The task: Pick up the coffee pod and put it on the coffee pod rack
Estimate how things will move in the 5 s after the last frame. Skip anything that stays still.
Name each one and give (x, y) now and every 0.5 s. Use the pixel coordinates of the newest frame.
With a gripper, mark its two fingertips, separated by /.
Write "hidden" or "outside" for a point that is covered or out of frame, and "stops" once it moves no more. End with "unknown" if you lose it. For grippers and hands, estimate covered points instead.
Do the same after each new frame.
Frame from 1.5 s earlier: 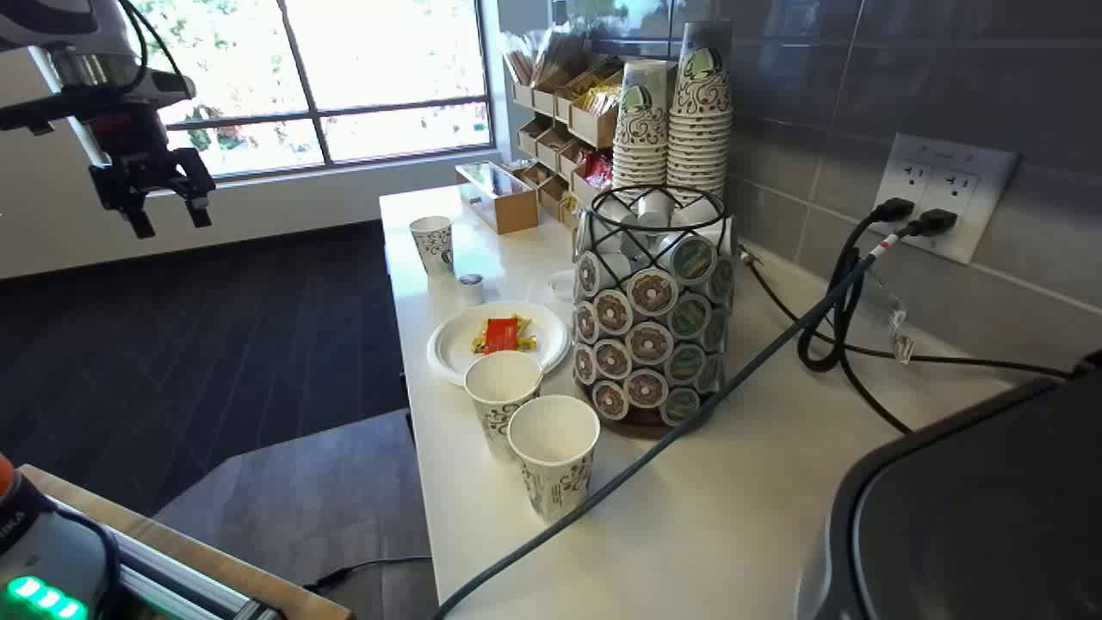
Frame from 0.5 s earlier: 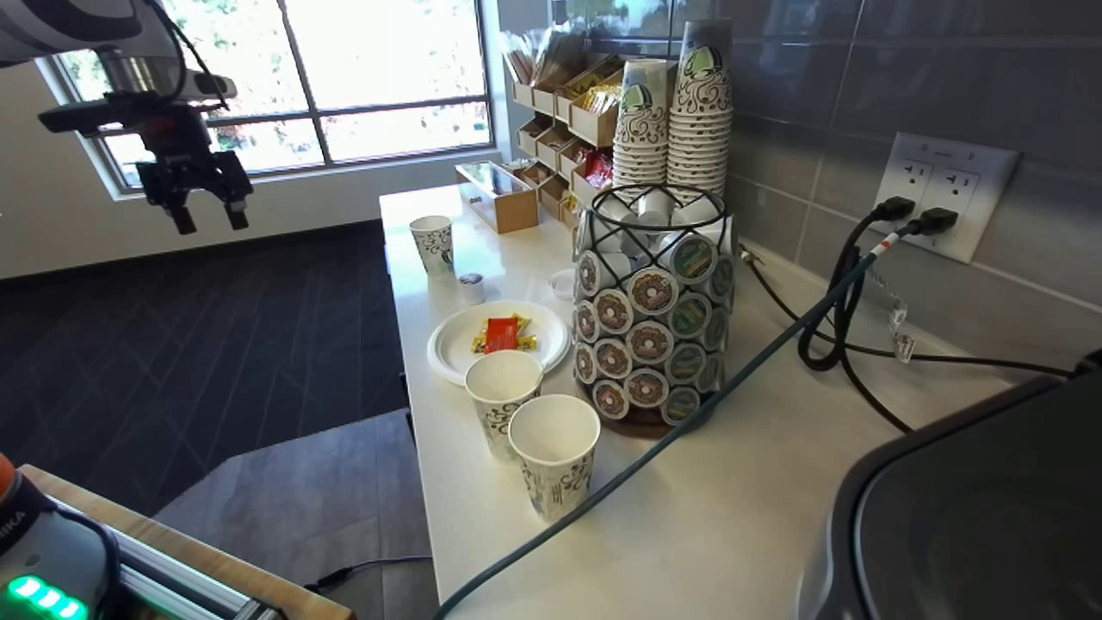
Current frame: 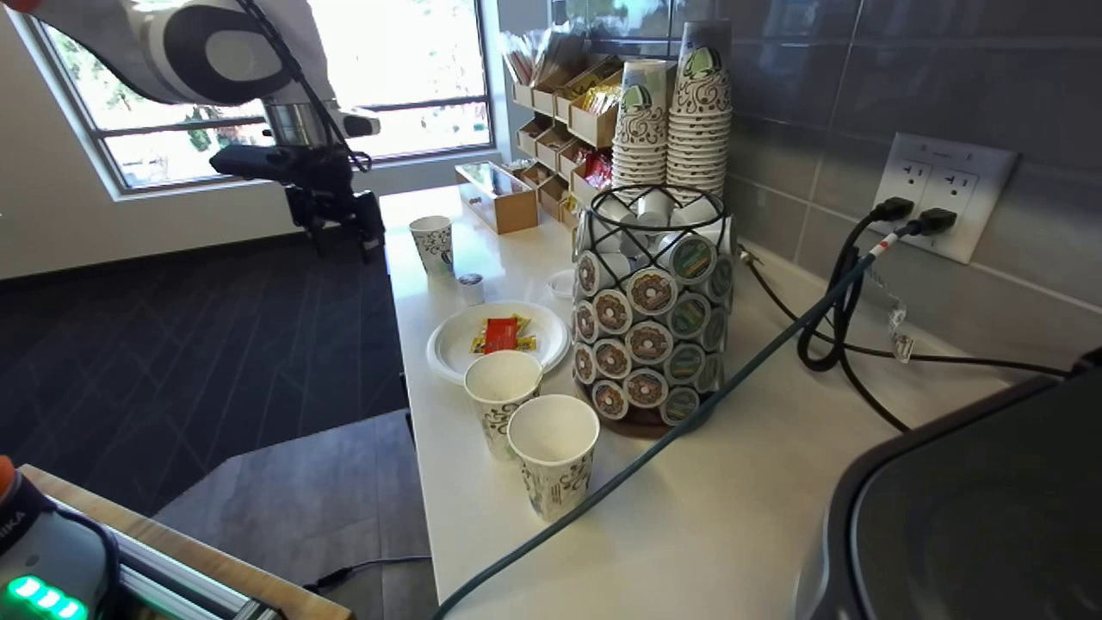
white coffee pod: (472, 289) (472, 289) (472, 289) (472, 289) (472, 289) (461, 278) (440, 257) (433, 258) (429, 277) (475, 251) (472, 250)
gripper: (371, 261)/(328, 254) (428, 262)/(389, 253) (463, 253)/(428, 247) (480, 273)/(446, 266) (489, 284)/(458, 277) (481, 285)/(462, 280) (451, 265)/(430, 259) (439, 256)/(419, 247) (426, 280)/(407, 264) (472, 255)/(442, 242) (469, 251)/(439, 239)

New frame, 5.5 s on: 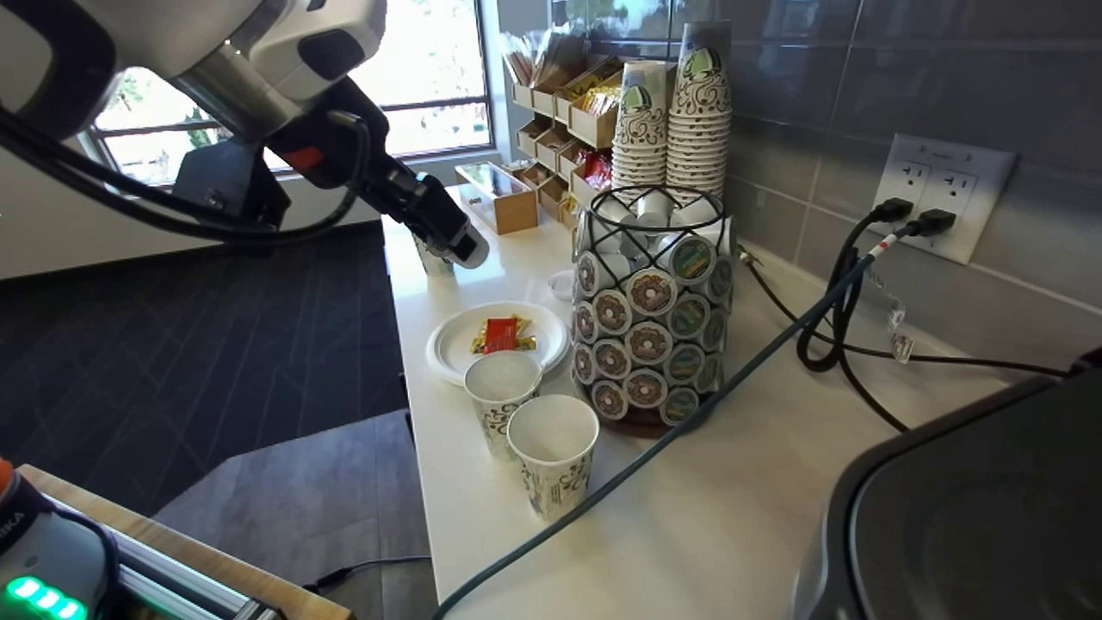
white coffee pod: (470, 250) (510, 256) (555, 272) (585, 275) (594, 272) (604, 265) (604, 265) (605, 260) (609, 257) (611, 249) (604, 244)
gripper: (469, 251)/(439, 239) (515, 258)/(479, 249) (555, 277)/(518, 265) (587, 288)/(548, 272) (593, 279)/(555, 260) (604, 272)/(569, 251) (604, 274)/(572, 250) (606, 270)/(574, 246) (619, 271)/(588, 247) (622, 272)/(591, 248) (611, 267)/(581, 246)

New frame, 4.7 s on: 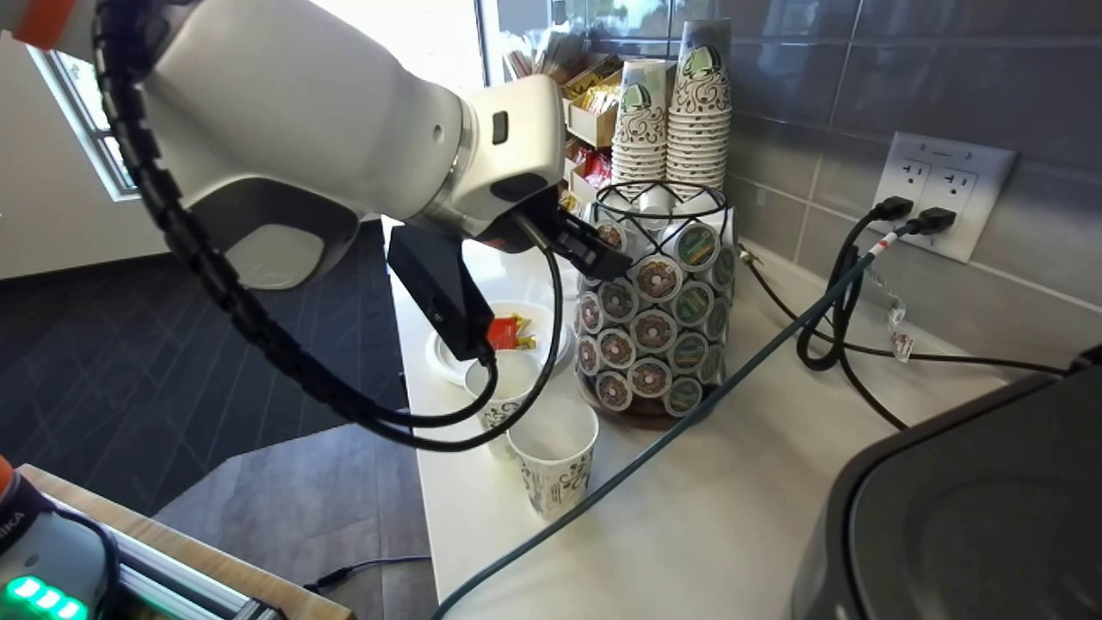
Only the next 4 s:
gripper: (622, 266)/(591, 243) (607, 263)/(577, 242) (608, 270)/(568, 243) (589, 296)/(538, 259) (569, 308)/(517, 268) (558, 318)/(499, 272) (538, 302)/(475, 257) (475, 302)/(421, 253) (368, 272)/(350, 219)

